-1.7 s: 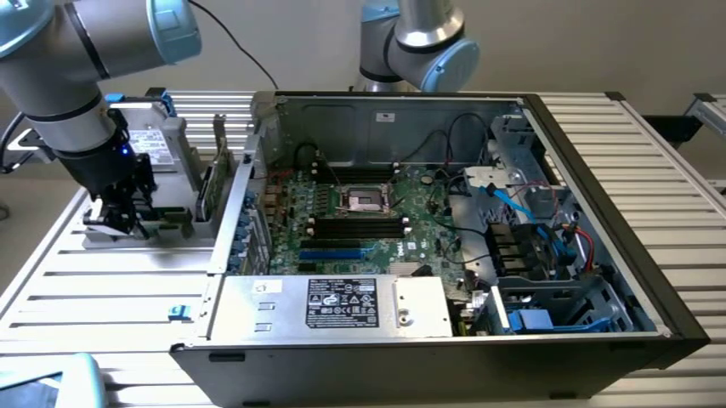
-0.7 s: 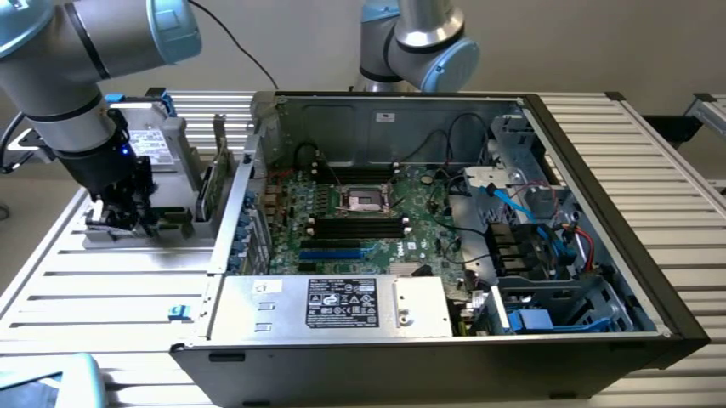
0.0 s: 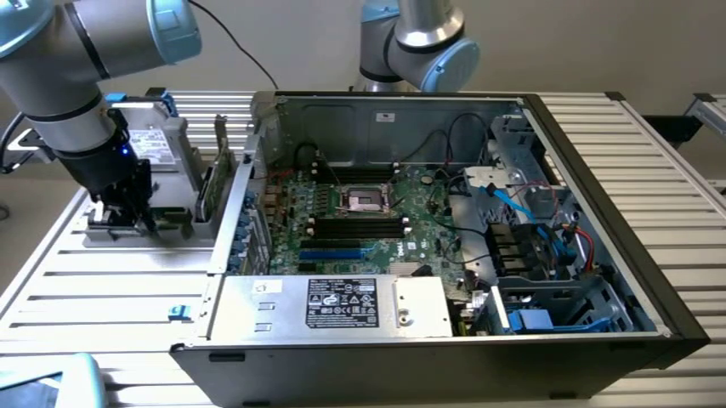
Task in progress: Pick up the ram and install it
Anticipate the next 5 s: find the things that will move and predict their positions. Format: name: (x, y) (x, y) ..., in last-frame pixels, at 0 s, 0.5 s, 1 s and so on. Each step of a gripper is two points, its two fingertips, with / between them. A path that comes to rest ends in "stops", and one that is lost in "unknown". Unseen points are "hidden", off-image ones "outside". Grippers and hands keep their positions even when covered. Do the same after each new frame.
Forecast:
green RAM stick: (136, 229) (134, 226) (131, 221) (125, 214) (120, 207) (117, 200) (113, 196) (107, 188) (100, 180) (100, 176) (99, 169)
gripper: (147, 228)/(146, 230) (147, 228)/(146, 230) (142, 220)/(141, 222) (136, 210)/(135, 212) (131, 201)/(130, 203) (130, 198)/(128, 200) (126, 193)/(125, 195) (120, 184)/(119, 186) (114, 176)/(113, 178) (114, 173)/(113, 175) (112, 165)/(111, 167)

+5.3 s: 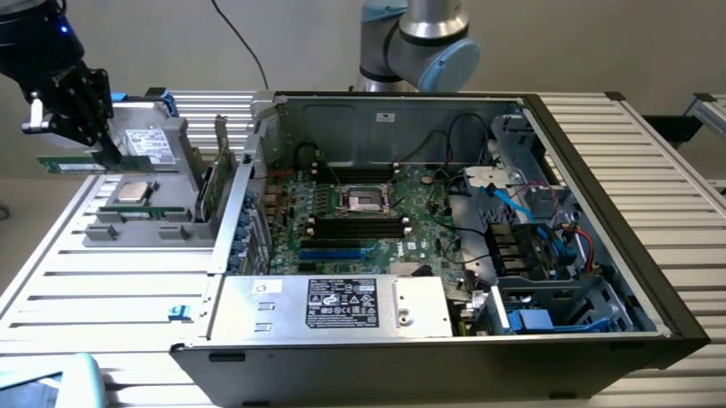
green RAM stick: (96, 164) (102, 158) (110, 149) (118, 141) (129, 130) (141, 120) (158, 113) (176, 108) (197, 106) (217, 105) (238, 105)
gripper: (112, 160)/(111, 162) (118, 154)/(117, 155) (126, 145)/(125, 147) (134, 136)/(133, 138) (145, 124)/(144, 126) (160, 114)/(159, 116) (177, 106)/(176, 108) (196, 102)/(195, 104) (216, 100)/(216, 102) (237, 100)/(237, 102) (259, 100)/(258, 102)

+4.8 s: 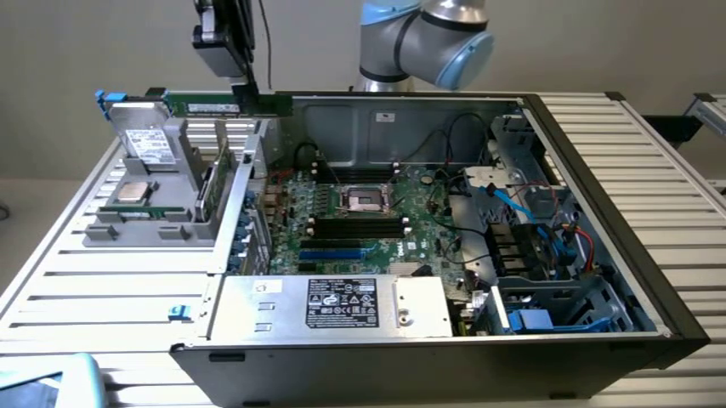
green RAM stick: (229, 105) (251, 105) (272, 105) (292, 105) (311, 104) (323, 103) (332, 102) (341, 100) (351, 99) (355, 99) (357, 99)
gripper: (250, 100)/(250, 102) (271, 100)/(271, 102) (292, 100)/(292, 102) (313, 101)/(313, 103) (332, 100)/(332, 102) (344, 97)/(344, 99) (354, 94)/(354, 96) (361, 94)/(362, 95) (368, 94)/(368, 95) (374, 93)/(374, 95) (374, 93)/(374, 95)

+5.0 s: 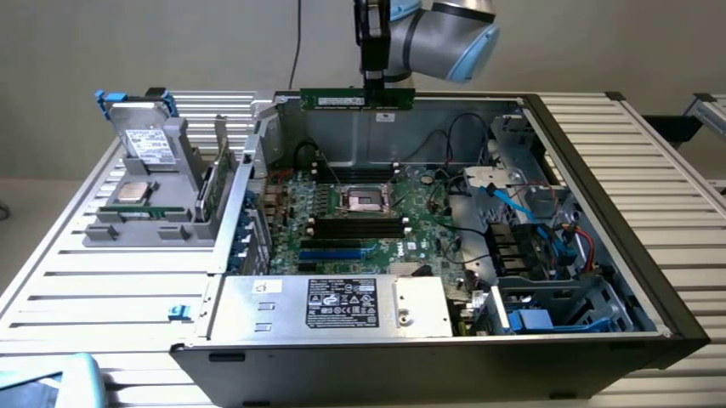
green RAM stick: (357, 99) (357, 99) (357, 101) (357, 107) (357, 112) (357, 118) (357, 124) (357, 130) (357, 136) (357, 143) (357, 148)
gripper: (374, 93)/(374, 95) (374, 93)/(374, 95) (374, 94)/(374, 95) (374, 100)/(374, 102) (373, 107)/(374, 109) (373, 114)/(373, 115) (373, 120)/(373, 121) (373, 125)/(373, 127) (373, 130)/(373, 132) (373, 137)/(373, 139) (372, 144)/(373, 145)

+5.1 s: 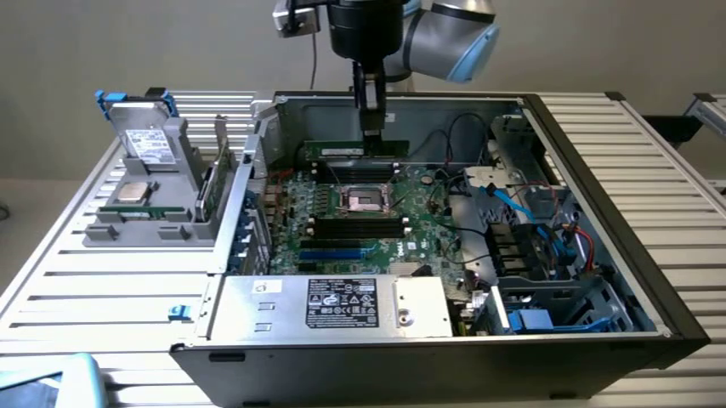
green RAM stick: (357, 150) (357, 155) (357, 161) (357, 167) (357, 173) (357, 177) (356, 181) (356, 185) (356, 186) (357, 189) (358, 193)
gripper: (372, 145)/(373, 146) (372, 151)/(372, 152) (372, 156)/(372, 158) (371, 163)/(372, 164) (371, 168)/(371, 170) (371, 174)/(371, 176) (371, 179)/(371, 181) (371, 180)/(371, 182) (370, 181)/(371, 183) (370, 184)/(371, 186) (372, 189)/(372, 191)

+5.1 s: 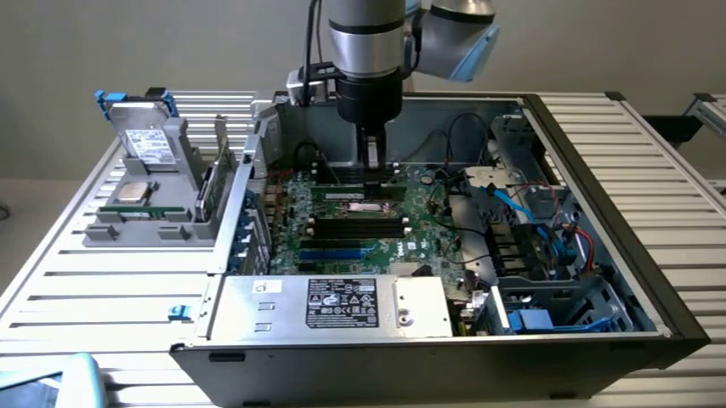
green RAM stick: (358, 194) (358, 199) (358, 204) (358, 210) (358, 214) (358, 216) (358, 218) stops
gripper: (372, 190)/(372, 192) (372, 195)/(372, 197) (372, 200)/(372, 202) (372, 206)/(372, 208) (372, 210)/(372, 212) (372, 212)/(373, 214) stops

